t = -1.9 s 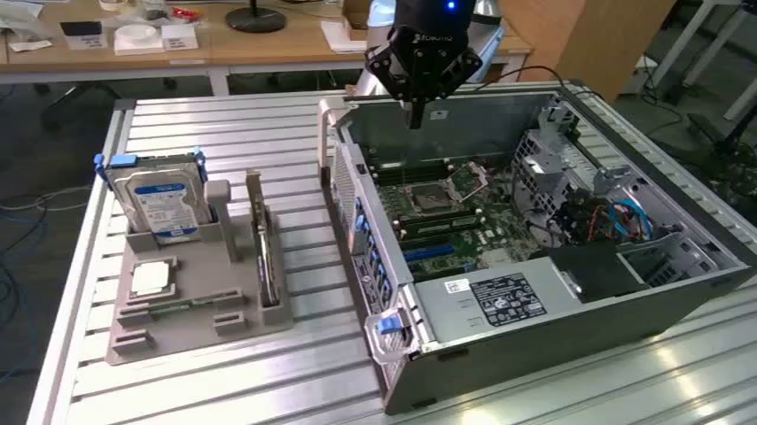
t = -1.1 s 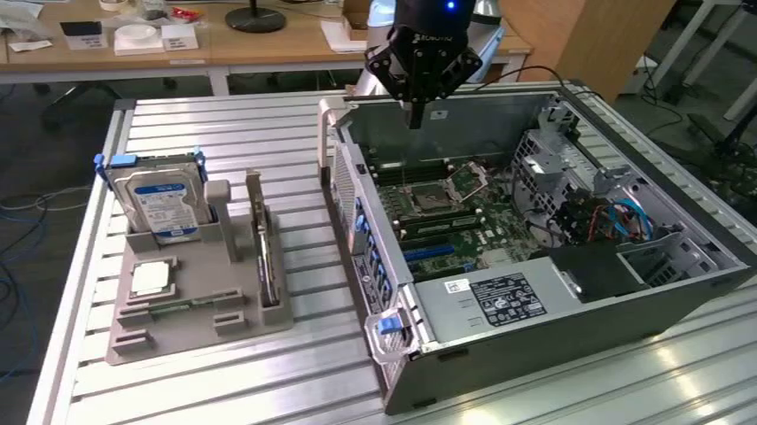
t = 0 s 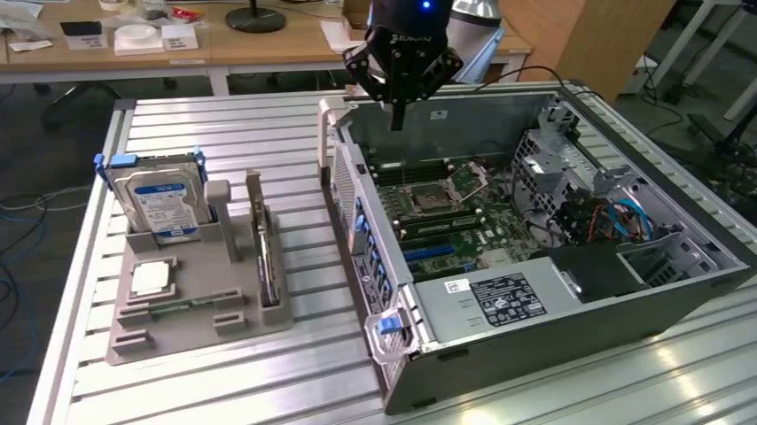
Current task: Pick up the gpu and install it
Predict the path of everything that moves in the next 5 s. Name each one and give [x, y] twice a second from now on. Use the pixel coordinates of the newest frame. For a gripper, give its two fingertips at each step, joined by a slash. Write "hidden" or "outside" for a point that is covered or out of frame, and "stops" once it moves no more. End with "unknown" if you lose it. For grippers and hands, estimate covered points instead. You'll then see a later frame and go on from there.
gripper: [393, 129]/[393, 129] [384, 130]/[383, 130] [375, 131]/[375, 131] [366, 132]/[366, 132] [357, 132]/[357, 133] [350, 134]/[349, 134] [344, 137]/[343, 137] [338, 142]/[338, 142] [332, 146]/[331, 146] [324, 150]/[323, 150] [318, 152]/[318, 152]

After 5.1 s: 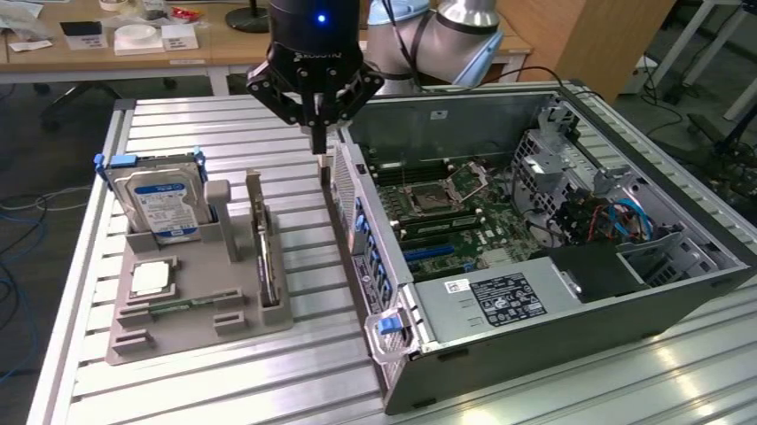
gripper: [316, 152]/[316, 152] [305, 154]/[305, 154] [293, 156]/[292, 156] [280, 157]/[280, 157] [268, 159]/[268, 159] [257, 161]/[256, 161] [245, 163]/[245, 163] [232, 164]/[232, 165] stops

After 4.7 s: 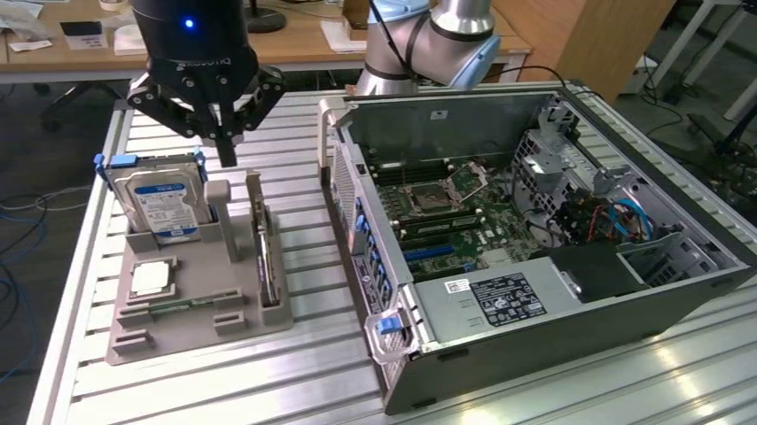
gripper: [229, 165]/[228, 165] [229, 165]/[228, 165] [237, 164]/[221, 166] [247, 161]/[209, 166] [255, 158]/[200, 165] [258, 153]/[198, 160] [259, 157]/[199, 165] [260, 163]/[201, 171] [261, 169]/[202, 177] [262, 175]/[205, 183] [264, 182]/[207, 190]

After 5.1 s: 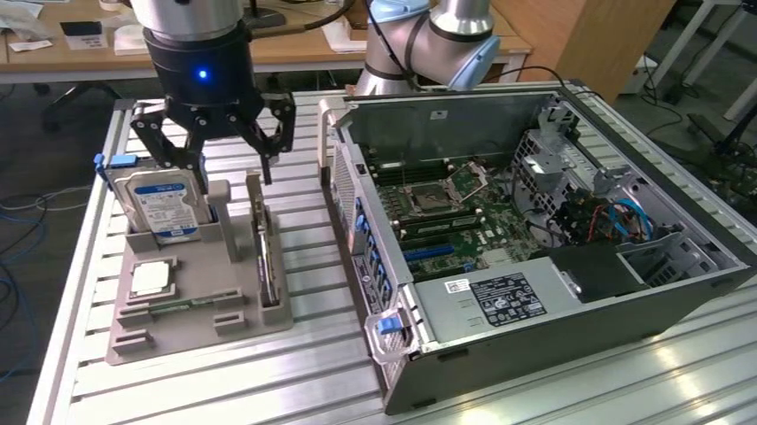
gripper: [264, 183]/[207, 191] [265, 188]/[209, 196] [266, 191]/[210, 199] [267, 193]/[212, 201] [268, 196]/[213, 202] [269, 198]/[214, 205] [269, 203]/[215, 210] [270, 208]/[216, 214] [270, 211]/[217, 217] [270, 216]/[217, 222] [271, 221]/[219, 227]

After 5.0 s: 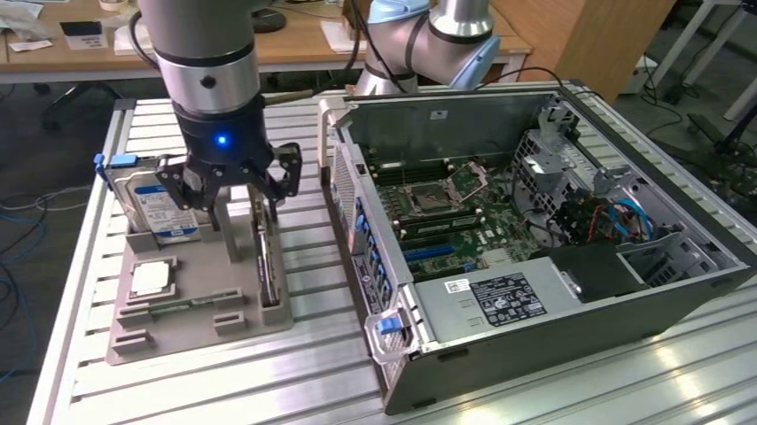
gripper: [271, 221]/[219, 227] [273, 225]/[222, 232] [273, 228]/[223, 237] [274, 234]/[224, 243] [275, 240]/[226, 248] [276, 244]/[227, 253] [277, 248]/[230, 257] [281, 252]/[234, 261] [281, 256]/[235, 265] stops

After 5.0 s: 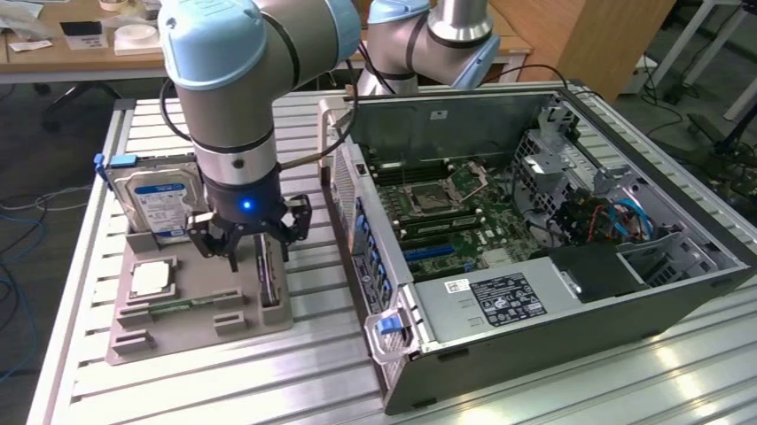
gripper: [282, 260]/[236, 269] [279, 261]/[240, 269] [278, 262]/[243, 269] [274, 264]/[249, 269] [274, 264]/[250, 269] [274, 264]/[252, 268] [271, 265]/[257, 268] [271, 265]/[257, 268] [271, 265]/[257, 268] [271, 264]/[257, 267] [270, 257]/[255, 260]

